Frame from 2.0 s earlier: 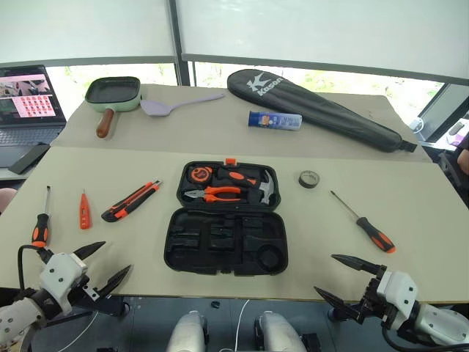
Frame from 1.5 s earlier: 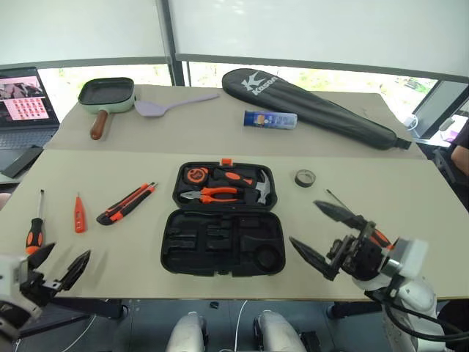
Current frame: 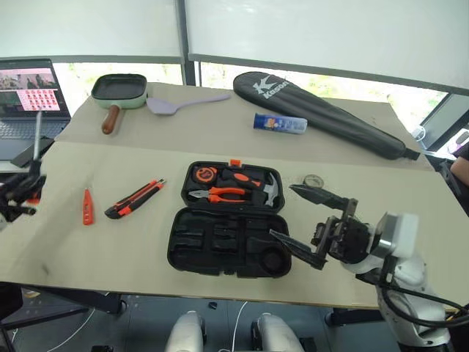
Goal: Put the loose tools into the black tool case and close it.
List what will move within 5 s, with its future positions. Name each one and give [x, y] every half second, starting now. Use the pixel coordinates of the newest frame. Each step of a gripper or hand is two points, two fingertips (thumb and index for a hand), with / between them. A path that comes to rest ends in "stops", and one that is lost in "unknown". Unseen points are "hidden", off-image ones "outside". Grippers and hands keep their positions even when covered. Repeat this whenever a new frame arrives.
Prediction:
black and orange screwdriver: [35, 163] [207, 208] [218, 219] [224, 214] [224, 214] [226, 216] [221, 216] [220, 216] [220, 216] [221, 216] [217, 215]
black and orange screwdriver: hidden [367, 226] [372, 228] [375, 229] [375, 229] [375, 230] [372, 228] [370, 227] [371, 227] [331, 227] [246, 219]
black phone: [33, 152] [28, 157] [35, 154] [40, 153] [40, 153] [42, 154] [37, 157] [35, 159] [34, 159] [35, 157] [28, 157]
left gripper: [41, 175]/[46, 177] [210, 208]/[208, 214] [218, 216]/[215, 221] [222, 211]/[220, 216] [222, 208]/[221, 214] [229, 210]/[226, 215] [169, 194]/[180, 229] [189, 206]/[193, 247] [201, 210]/[203, 254] [188, 213]/[192, 252] [172, 221]/[179, 258]
right gripper: [289, 186]/[269, 230] [313, 207]/[299, 244] [315, 216]/[300, 252] [309, 223]/[297, 259] [303, 219]/[291, 254] [306, 219]/[292, 252] [409, 246]/[375, 262] [387, 230]/[364, 248] [372, 225]/[363, 233] [334, 226]/[329, 235] [253, 217]/[252, 230]

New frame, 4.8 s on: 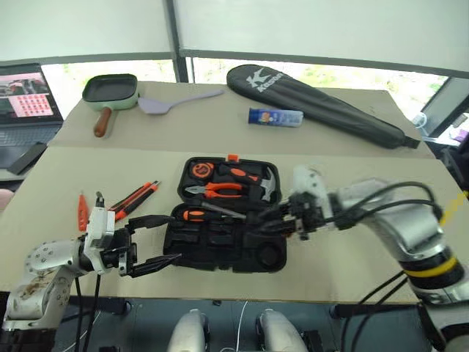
black and orange screwdriver: [248, 218] [243, 222] [243, 224] [244, 225] stops
orange voltage tester pen: [83, 212] [85, 209] [84, 209] [81, 210] [81, 210] [83, 210] [85, 209] [84, 210] [84, 211] [81, 213] [126, 208]
left gripper: [176, 219]/[182, 255] [166, 225]/[174, 261] [161, 224]/[171, 259] [158, 217]/[169, 251] [159, 218]/[171, 251] [135, 218]/[152, 245] [80, 237]/[108, 251] [54, 234]/[74, 236] [90, 202]/[92, 207] [88, 206]/[91, 215] [129, 202]/[131, 213]
right gripper: [254, 216]/[251, 230] [252, 217]/[252, 229] [246, 208]/[245, 224] [236, 191]/[232, 217] [234, 214]/[233, 221] [240, 211]/[238, 220] [268, 209]/[262, 229] [295, 200]/[282, 235] [282, 185]/[269, 226] [280, 187]/[269, 230] [294, 200]/[283, 243]

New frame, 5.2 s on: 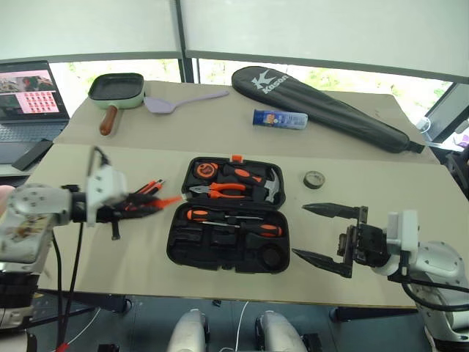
orange voltage tester pen: [158, 204] [210, 230] [206, 230] [205, 229] [207, 227] [207, 228] [206, 228] [203, 228] [207, 227] [198, 230] [201, 229]
left gripper: [158, 198]/[161, 208] [207, 230]/[206, 235] [203, 231]/[202, 237] [207, 222]/[204, 234] [210, 221]/[208, 225] [212, 221]/[210, 226] [213, 226]/[211, 231] [138, 219]/[150, 228] [60, 234]/[88, 240] [124, 193]/[143, 207] [135, 202]/[147, 213]
right gripper: [302, 207]/[292, 249] [314, 220]/[300, 260] [314, 217]/[299, 257] [311, 216]/[297, 256] [308, 218]/[294, 256] [301, 217]/[287, 256] [297, 217]/[284, 256] [303, 213]/[287, 250] [298, 214]/[278, 251] [293, 212]/[274, 250] [297, 223]/[282, 262]

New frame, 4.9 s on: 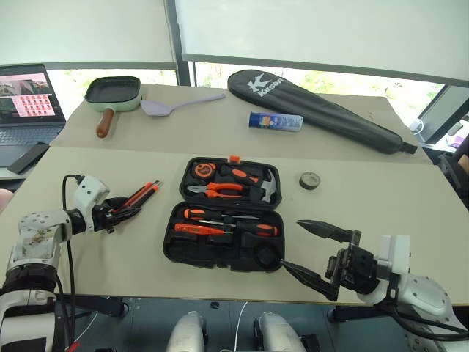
orange and black utility knife: [132, 202] [165, 222] [198, 242] [212, 251] [214, 253] [217, 252] [218, 252] [217, 252] [215, 254] stops
roll of black tape: [309, 180] [311, 180] [313, 180] [313, 180] [313, 180] [315, 182] [315, 182] [314, 181] [312, 179] [313, 178] [300, 173]
black phone: [29, 158] [31, 157] [34, 156] [34, 157] [34, 157] [40, 157] [43, 159] [43, 158] [34, 159] [30, 159] [28, 157]
left gripper: [129, 198]/[141, 209] [160, 218]/[167, 230] [191, 239]/[192, 251] [205, 247]/[206, 262] [212, 247]/[210, 254] [220, 250]/[218, 256] [222, 250]/[220, 256] [179, 215]/[188, 237] [178, 183]/[192, 210] [193, 181]/[200, 209] [194, 194]/[200, 226]
right gripper: [296, 221]/[280, 260] [303, 229]/[288, 267] [309, 236]/[296, 273] [312, 237]/[298, 273] [309, 230]/[295, 266] [309, 228]/[294, 261] [313, 227]/[296, 259] [369, 233]/[339, 253] [340, 185]/[322, 209] [315, 174]/[309, 191] [298, 173]/[294, 183]
person's hand: outside outside outside outside outside outside [26, 172]/[38, 177] [33, 160]/[45, 163] [26, 160]/[40, 162] [23, 160]/[36, 163] [21, 159]/[32, 162]

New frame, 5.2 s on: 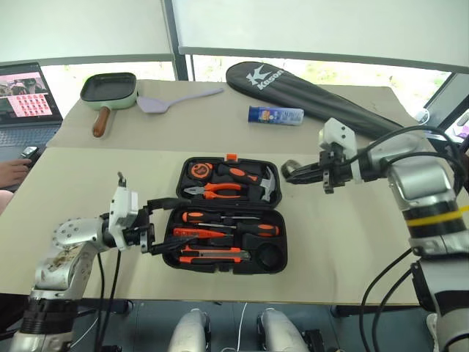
black and orange screwdriver: [216, 218] [218, 216] [218, 216] [218, 216] [220, 217] [231, 222] [230, 224] [230, 224] [231, 222] [231, 223] [227, 221]
black and orange screwdriver: [244, 228] [245, 227] [245, 227] [245, 227] [248, 228] [259, 234] [258, 235] [259, 235] [260, 232] [259, 232] [255, 229]
orange voltage tester pen: [200, 233] [203, 231] [202, 231] [202, 231] [204, 232] [215, 237] [214, 242] [214, 242] [217, 239] [216, 240] [213, 238]
orange and black utility knife: [213, 255] [215, 252] [214, 252] [214, 252] [217, 253] [228, 260] [227, 263] [227, 263] [231, 260] [230, 261] [227, 258]
roll of black tape: [292, 170] [270, 248] [271, 252] [270, 254] [273, 256] [285, 264] [286, 265] [287, 265] [289, 258] [289, 259] [284, 253]
black tool case: [226, 216] [229, 214] [228, 214] [228, 214] [231, 216] [242, 222] [241, 224] [242, 224] [244, 221] [243, 221] [239, 218]
black phone: [26, 155] [23, 143] [27, 150] [32, 158] [35, 155] [40, 153] [32, 155] [31, 154] [32, 156] [31, 156] [27, 160]
left gripper: [191, 201]/[198, 236] [185, 225]/[187, 267] [169, 215]/[175, 244] [158, 203]/[165, 216] [181, 205]/[180, 209] [189, 205]/[191, 211] [165, 188]/[185, 198] [196, 197]/[198, 202] [201, 195]/[202, 199] [201, 194]/[202, 198] [198, 191]/[197, 195]
right gripper: [291, 172]/[286, 180] [270, 252]/[267, 261] [278, 236]/[277, 248] [283, 216]/[285, 230] [283, 212]/[284, 217] [297, 216]/[296, 222] [309, 197]/[293, 209] [281, 203]/[278, 208] [285, 196]/[284, 201] [290, 194]/[289, 198] [286, 191]/[285, 196]
person's hand: [20, 159]/[31, 161] [15, 149]/[23, 148] [19, 154]/[29, 155] [25, 159]/[37, 161] [26, 155]/[38, 155] [24, 155]/[35, 154] outside outside outside outside outside

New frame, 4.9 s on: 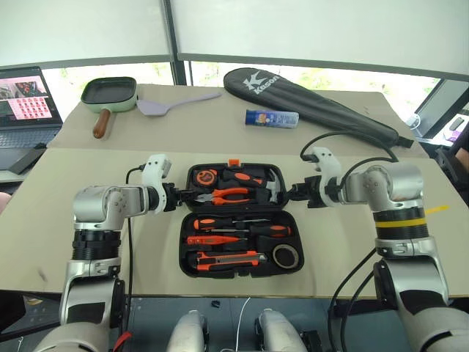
black and orange screwdriver: [228, 222] [226, 216] [221, 229] [221, 227] [221, 227] [223, 226] [223, 226] [223, 225] [220, 214] hidden hidden
black and orange screwdriver: [256, 230] [252, 222] [248, 239] [249, 238] [248, 236] [250, 236] [251, 236] [250, 235] [248, 224] hidden hidden
orange voltage tester pen: [213, 240] [210, 230] [205, 247] [206, 245] [205, 244] [207, 244] [207, 244] [207, 242] [204, 231] hidden hidden
orange and black utility knife: [228, 260] [224, 246] [219, 269] [220, 267] [219, 266] [221, 266] [222, 266] [221, 264] [218, 252] hidden hidden
roll of black tape: [285, 256] [282, 243] [278, 268] [278, 265] [278, 263] [280, 264] [281, 265] [280, 263] [275, 251] hidden hidden
black tool case: [240, 221] [237, 208] [234, 221] [234, 223] [232, 225] [234, 225] [235, 224] [234, 223] [231, 203] [233, 215] [234, 241]
left gripper: [198, 192]/[198, 197] [198, 185]/[195, 189] [178, 197]/[179, 202] [156, 206]/[165, 217] [148, 206]/[163, 217] [163, 194]/[179, 199] [187, 190]/[190, 195] [189, 190]/[189, 195] [181, 175]/[182, 180] [162, 190]/[168, 201] [142, 216]/[156, 235]
right gripper: [286, 192]/[284, 197] [286, 188]/[286, 193] [293, 204]/[292, 208] [314, 217]/[307, 231] [323, 211]/[309, 229] [302, 196]/[288, 210] [284, 196]/[280, 202] [283, 189]/[280, 199] [283, 181]/[282, 186] [298, 189]/[293, 202] [317, 204]/[306, 231]

